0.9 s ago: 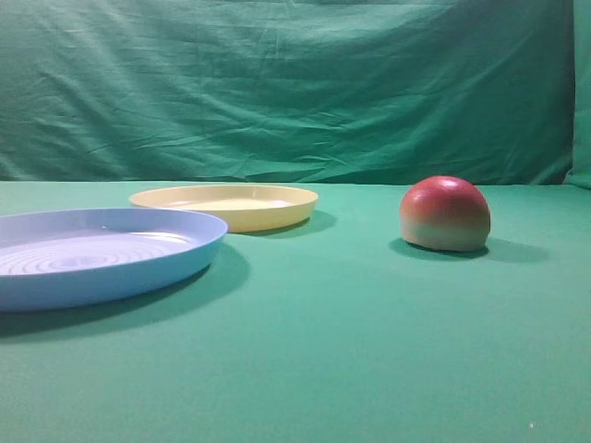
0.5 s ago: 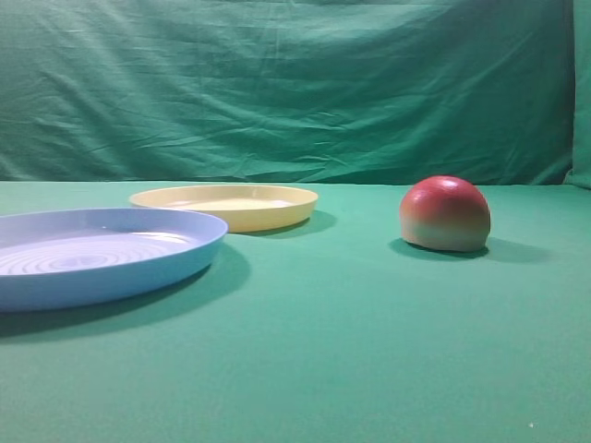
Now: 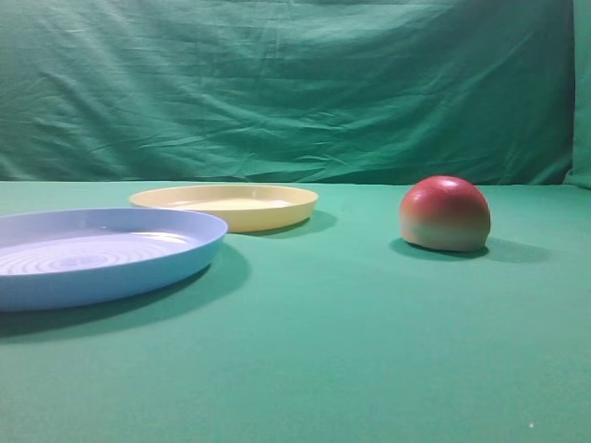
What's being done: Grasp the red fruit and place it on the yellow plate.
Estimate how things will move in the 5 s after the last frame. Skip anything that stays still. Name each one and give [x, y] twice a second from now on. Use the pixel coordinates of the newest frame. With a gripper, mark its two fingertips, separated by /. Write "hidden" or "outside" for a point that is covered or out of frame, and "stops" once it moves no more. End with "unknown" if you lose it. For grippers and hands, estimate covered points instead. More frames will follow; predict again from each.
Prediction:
red fruit: [445, 213] [445, 213] [445, 213] [445, 213] [445, 213] [445, 213] [445, 212] [445, 211] [405, 169] [281, 86] [226, 158]
black robot gripper: outside outside outside outside outside outside outside outside [380, 194]/[438, 179] [260, 107]/[308, 98] [203, 175]/[253, 167]

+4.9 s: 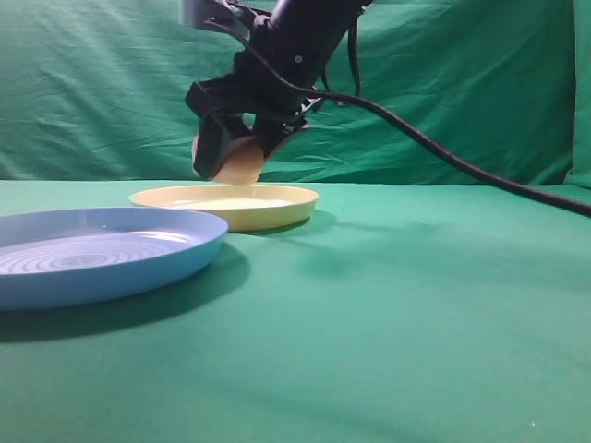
red fruit: [228, 155] [221, 168] [215, 180] [210, 190] stops

